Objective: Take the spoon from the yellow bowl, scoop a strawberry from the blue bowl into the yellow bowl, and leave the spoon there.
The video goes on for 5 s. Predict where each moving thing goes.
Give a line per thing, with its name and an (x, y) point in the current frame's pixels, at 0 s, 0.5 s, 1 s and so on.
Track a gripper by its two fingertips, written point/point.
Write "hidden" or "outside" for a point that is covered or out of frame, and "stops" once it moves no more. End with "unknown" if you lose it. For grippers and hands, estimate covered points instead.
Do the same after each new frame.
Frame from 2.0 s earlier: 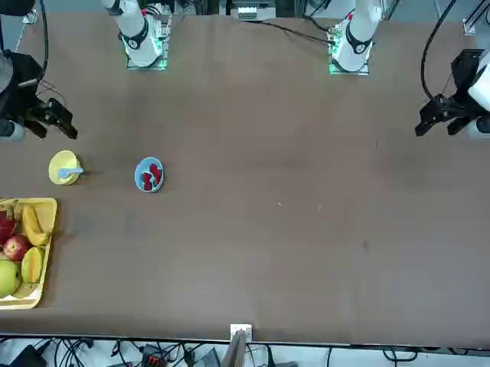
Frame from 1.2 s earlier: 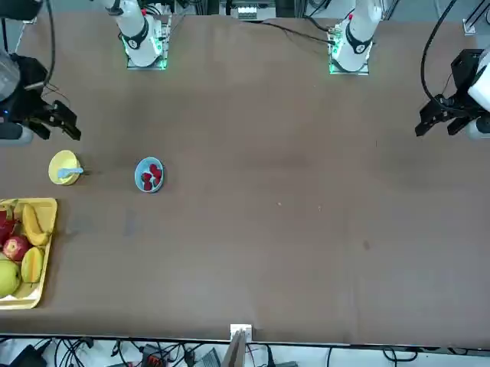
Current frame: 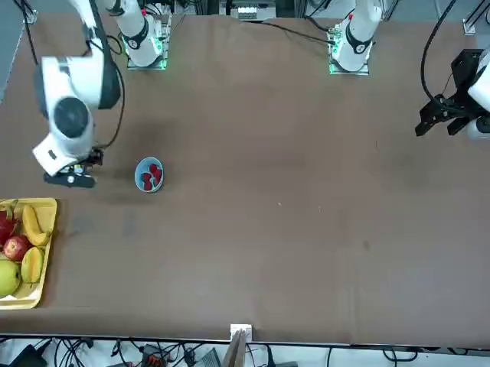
left gripper: (96, 161)/(72, 161) (77, 155)/(70, 164) (75, 162)/(71, 171) (74, 164)/(70, 171) (73, 164)/(70, 171) (72, 164)/(69, 169) (70, 164)/(68, 168) stops

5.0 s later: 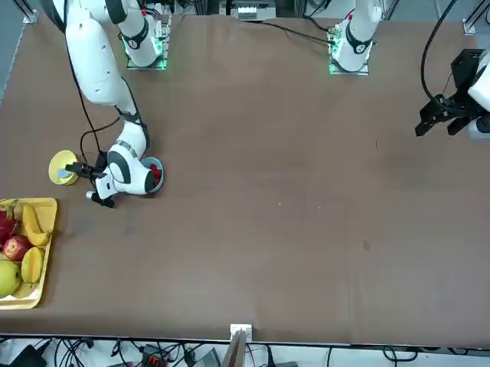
light blue spoon: (70, 172) (70, 172) (70, 172) (70, 172) (70, 172) (70, 172) (67, 173) (59, 176) (53, 177) hidden hidden
left gripper: (67, 164)/(65, 170) (67, 164)/(64, 170) (67, 165)/(65, 170) (67, 165)/(66, 169) (69, 165)/(67, 169) (69, 166)/(68, 170) (67, 168)/(66, 172) (59, 171)/(57, 174) (62, 167)/(60, 171) (80, 157)/(79, 161) (109, 163)/(107, 166)

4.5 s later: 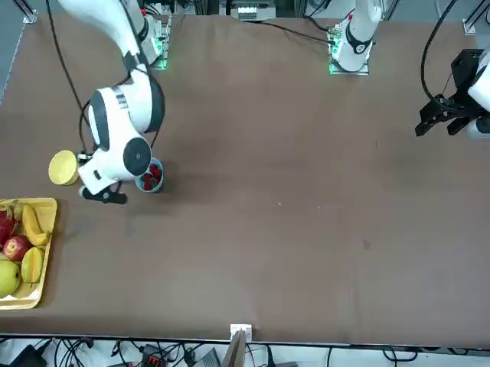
left gripper: (80, 157)/(79, 161) (109, 163)/(107, 166) (138, 169)/(136, 171) (146, 169)/(143, 171) (152, 166)/(149, 168) (153, 165)/(150, 167) stops

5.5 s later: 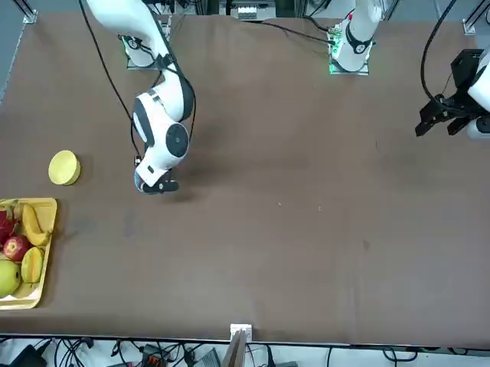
light blue spoon: hidden hidden (156, 177) (157, 176) (158, 175) (158, 174) (157, 173) (157, 172) (156, 171) (154, 169) (147, 168)
red strawberry with green top: hidden hidden (152, 186) (153, 186) (153, 185) (153, 183) (153, 181) (153, 179) (152, 177) (151, 175) (143, 172)
left gripper: (153, 167)/(150, 167) (153, 167)/(150, 168) (155, 166)/(153, 169) (158, 165)/(157, 168) (156, 164)/(157, 168) (156, 162)/(157, 166) (158, 160)/(158, 164) (158, 158)/(159, 162) (158, 156)/(159, 159) (158, 153)/(159, 157) (152, 151)/(154, 155)

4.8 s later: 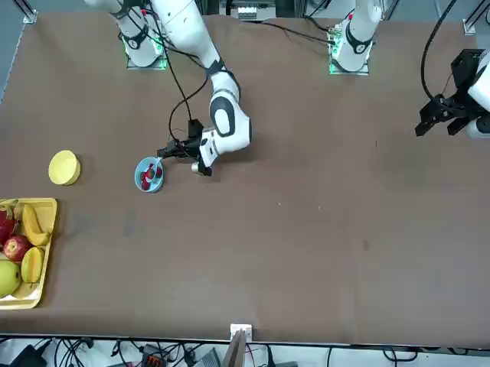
light blue spoon: (154, 168) (141, 167) (127, 166) (104, 169) (82, 171) (70, 170) (67, 166) (66, 165) (68, 165) (69, 165) (64, 167)
red strawberry with green top: (150, 174) (137, 171) (123, 168) (100, 171) (77, 172) (65, 170) (61, 166) (60, 164) (63, 164) (64, 164) (59, 167)
left gripper: (158, 152)/(159, 156) (146, 151)/(148, 154) (135, 149)/(136, 153) (113, 153)/(112, 157) (89, 158)/(87, 162) (73, 160)/(72, 164) (67, 159)/(66, 163) (64, 159)/(63, 164) (65, 161)/(64, 166) (65, 162)/(65, 167) (61, 165)/(60, 170)

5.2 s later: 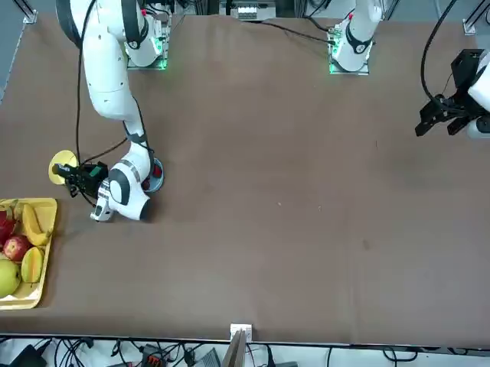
light blue spoon: (61, 168) (61, 167) (61, 167) (60, 166) (66, 168) (70, 173) (70, 173) (71, 172) (71, 172) hidden hidden
red strawberry with green top: (57, 169) (60, 166) (64, 164) (68, 161) (69, 160) (69, 162) (70, 161) (70, 161) (70, 161) hidden hidden
left gripper: (59, 167)/(58, 171) (58, 167)/(57, 171) (56, 167)/(56, 171) (55, 167)/(54, 171) (63, 166)/(62, 170) (68, 171)/(67, 175) (67, 171)/(67, 178) (70, 174)/(72, 183) (64, 179)/(65, 189) (68, 179)/(61, 187) (77, 177)/(59, 180)

